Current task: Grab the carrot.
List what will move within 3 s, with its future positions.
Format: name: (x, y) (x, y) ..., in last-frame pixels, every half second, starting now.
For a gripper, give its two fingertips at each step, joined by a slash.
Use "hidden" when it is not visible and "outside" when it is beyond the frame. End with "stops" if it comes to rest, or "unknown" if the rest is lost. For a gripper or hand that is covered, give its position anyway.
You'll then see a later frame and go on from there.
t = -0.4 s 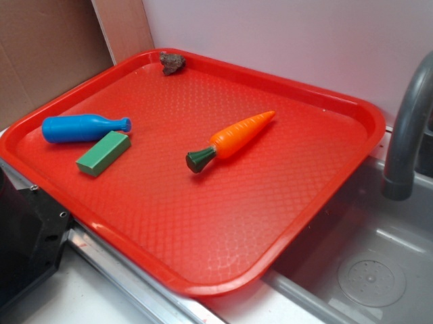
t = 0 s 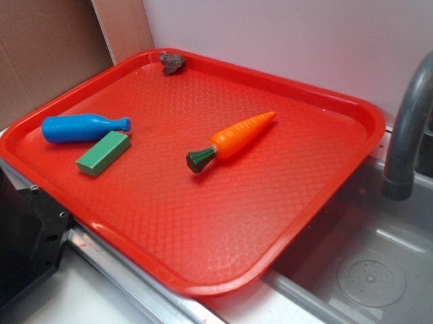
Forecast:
orange toy carrot: (232, 139) (232, 139) (232, 139) (233, 136) (233, 136) (166, 68) hidden
robot's right gripper: outside (120, 26)/(158, 30) (204, 101)/(242, 115) (211, 141)/(246, 159) (214, 149)/(241, 164) (156, 85)/(182, 96) outside

